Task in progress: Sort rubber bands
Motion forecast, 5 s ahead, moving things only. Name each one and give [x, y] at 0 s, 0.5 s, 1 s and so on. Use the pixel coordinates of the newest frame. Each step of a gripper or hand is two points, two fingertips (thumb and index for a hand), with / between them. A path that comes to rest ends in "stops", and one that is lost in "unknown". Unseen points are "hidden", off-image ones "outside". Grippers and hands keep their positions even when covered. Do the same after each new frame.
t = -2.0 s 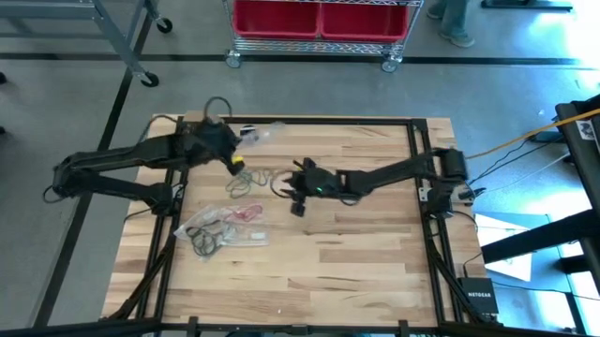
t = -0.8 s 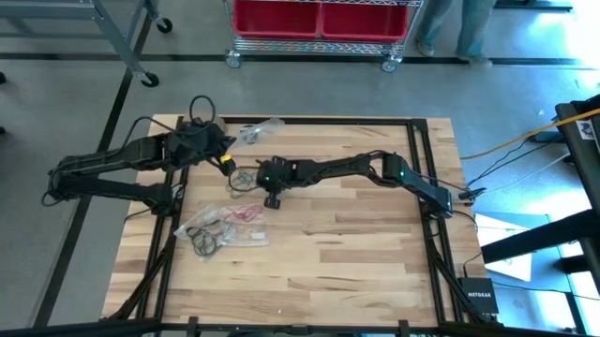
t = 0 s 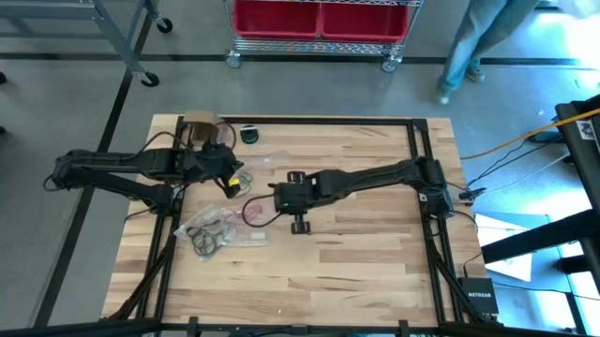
clear plastic zip bag: [262, 162] [265, 169] [266, 169] [266, 169] [268, 169] [280, 175] [289, 179] [293, 183] [295, 184] [293, 183] [288, 180]
green rubber band: hidden hidden hidden hidden hidden [286, 213] [278, 195] [276, 186] stops
hand on the left: outside [500, 26]/[493, 30] [498, 38]/[491, 42] [508, 33]/[499, 42] [544, 9]/[536, 14] outside outside outside outside outside outside
hand on the right: outside [560, 11]/[562, 19] [565, 26]/[561, 34] [553, 49]/[549, 56] outside outside outside [469, 2]/[466, 7] outside outside outside
robot's left gripper: [243, 163]/[243, 163] [247, 170]/[247, 170] [248, 169]/[248, 169] [248, 170]/[248, 170] [250, 172]/[250, 172] [259, 177]/[259, 177] [267, 179]/[267, 179] [272, 185]/[272, 185] [275, 187]/[275, 187] [275, 187]/[275, 187] [273, 181]/[273, 181]
robot's right gripper: [287, 209]/[287, 209] [311, 217]/[311, 217] [306, 215]/[311, 207] [305, 215]/[307, 212] [309, 216]/[309, 216] [306, 215]/[306, 215] [282, 191]/[282, 191] [275, 182]/[275, 182] [276, 178]/[276, 178] [280, 183]/[280, 183] [285, 187]/[285, 187]

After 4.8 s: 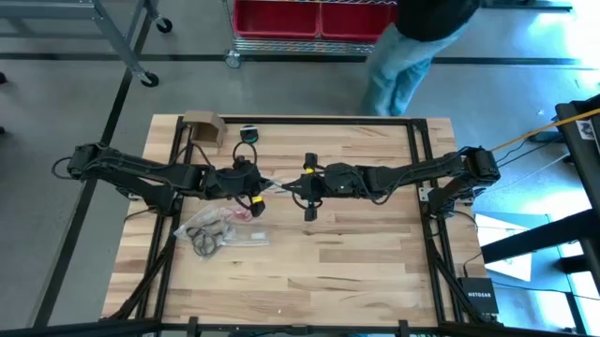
clear plastic zip bag: [292, 183] [283, 175] [274, 167] [261, 153] [246, 138] [241, 139] [245, 148] [258, 162] [278, 176] [290, 182] [292, 177]
green rubber band: [276, 186] [273, 177] [271, 168] [262, 153] [249, 137] [247, 136] [251, 147] [264, 161] [282, 175] [293, 180] [295, 175]
green rubber band: hidden hidden hidden [242, 181] [242, 181] [243, 182] hidden hidden hidden [316, 206] [316, 213]
green rubber band: hidden hidden hidden [238, 188] [238, 188] [239, 189] hidden hidden hidden [323, 210] hidden
robot's left gripper: [273, 183]/[273, 183] [273, 181]/[273, 181] [268, 182]/[268, 182] [238, 150]/[238, 150] [234, 145]/[234, 145] [235, 147]/[235, 147] [233, 148]/[233, 148] [239, 161]/[239, 161] [264, 179]/[264, 179] [274, 179]/[274, 179] [275, 176]/[275, 176]
robot's right gripper: [282, 186]/[282, 186] [287, 187]/[287, 183] [285, 185]/[287, 172] [286, 190]/[288, 179] [252, 181]/[257, 171] [248, 183]/[252, 175] [258, 176]/[258, 175] [291, 187]/[291, 187] [324, 208]/[324, 208] [333, 214]/[336, 205] [316, 215]/[319, 204]

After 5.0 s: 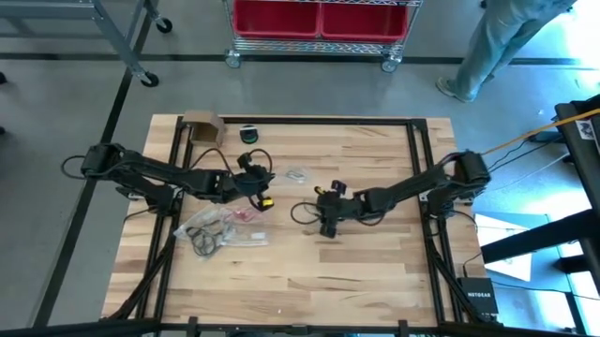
green rubber band: [316, 213] [316, 213] [316, 213] [302, 205] [288, 187] [283, 182] [280, 180] [280, 176] [280, 176] [280, 179] [282, 183]
robot's left gripper: [275, 176]/[275, 176] [276, 177]/[276, 177] [276, 178]/[276, 178] [276, 179]/[276, 179] [276, 179]/[276, 179] [278, 178]/[278, 178] [278, 178]/[278, 178] [278, 179]/[278, 179] [280, 181]/[280, 181] [282, 185]/[282, 185] [282, 187]/[282, 187]
robot's right gripper: [316, 215]/[319, 204] [308, 220]/[311, 211] [308, 216]/[309, 213] [299, 206]/[299, 206] [289, 188]/[289, 188] [284, 171]/[284, 170] [278, 175]/[278, 175] [278, 170]/[278, 169] [280, 172]/[280, 172] [279, 173]/[279, 172] [283, 181]/[283, 181]

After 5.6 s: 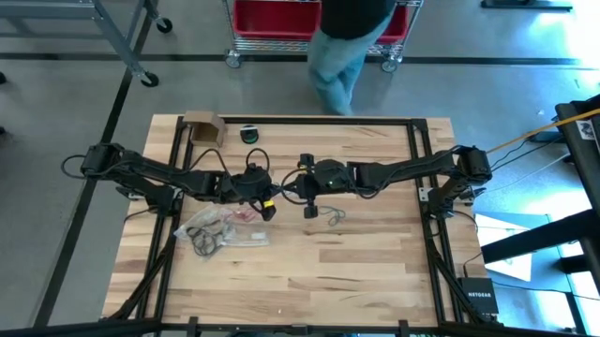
green rubber band: [331, 215] [331, 215] [331, 216] [332, 216] [332, 217] [325, 219] [305, 225] [293, 197] [290, 190] stops
robot's right gripper: [284, 188]/[284, 188] [292, 196]/[291, 185] [323, 215]/[323, 204] [335, 213]/[338, 205] [333, 214]/[334, 212] [324, 219]/[324, 219] [300, 217]/[300, 217] [287, 188]/[287, 188] [285, 184]/[285, 184] [281, 182]/[281, 182] [280, 179]/[280, 179]

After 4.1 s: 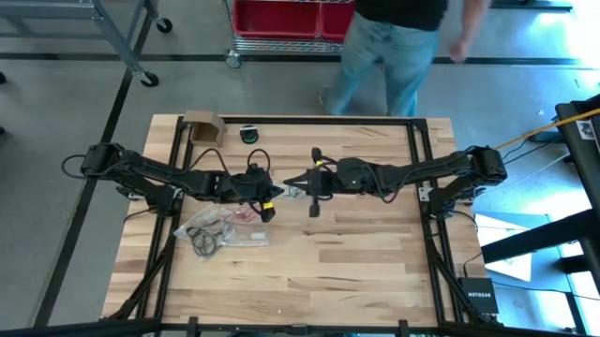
clear plastic zip bag: [299, 191] [299, 190] [298, 190] [297, 188] [296, 186] [297, 189] [296, 191] [293, 193] [290, 195] stops
robot's right gripper: [284, 183]/[284, 183] [282, 181]/[282, 181] [280, 180]/[280, 180] [282, 175]/[282, 175] [283, 173]/[283, 173] [285, 179]/[285, 177] [292, 180]/[294, 170] [319, 195]/[319, 185] [308, 197]/[309, 187] [303, 200]/[303, 190] [301, 196]/[301, 195]

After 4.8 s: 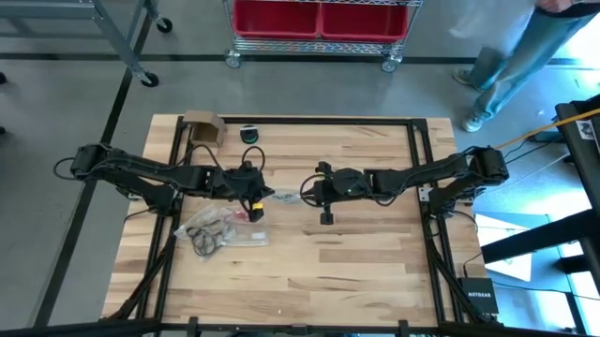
clear plastic zip bag: [288, 197] [289, 198] [290, 200] [292, 202] [293, 203] [296, 207] [295, 210] [293, 212] [292, 213] [292, 213] [286, 215]
green rubber band: [292, 198] [293, 200] [294, 202] [295, 205] [296, 207] [299, 213] [297, 217] [296, 218] [295, 218] [294, 217] [290, 221]
green rubber band: [284, 197] [286, 199] [287, 201] [289, 204] [291, 207] [293, 213] [292, 217] [290, 219] [290, 219] [289, 218] [284, 222]
green rubber band: [281, 197] [283, 199] [285, 201] [286, 204] [288, 207] [290, 213] [289, 217] [287, 219] [287, 219] [286, 219] [281, 223]
robot's left gripper: [274, 192]/[274, 192] [277, 185]/[277, 192] [294, 184]/[296, 197] [301, 190]/[302, 201] [301, 193]/[301, 194] [297, 195]/[297, 196] [297, 193]/[297, 194] [297, 193]/[297, 194] [297, 193]/[297, 194] [296, 193]/[296, 195] [286, 198]/[287, 199]

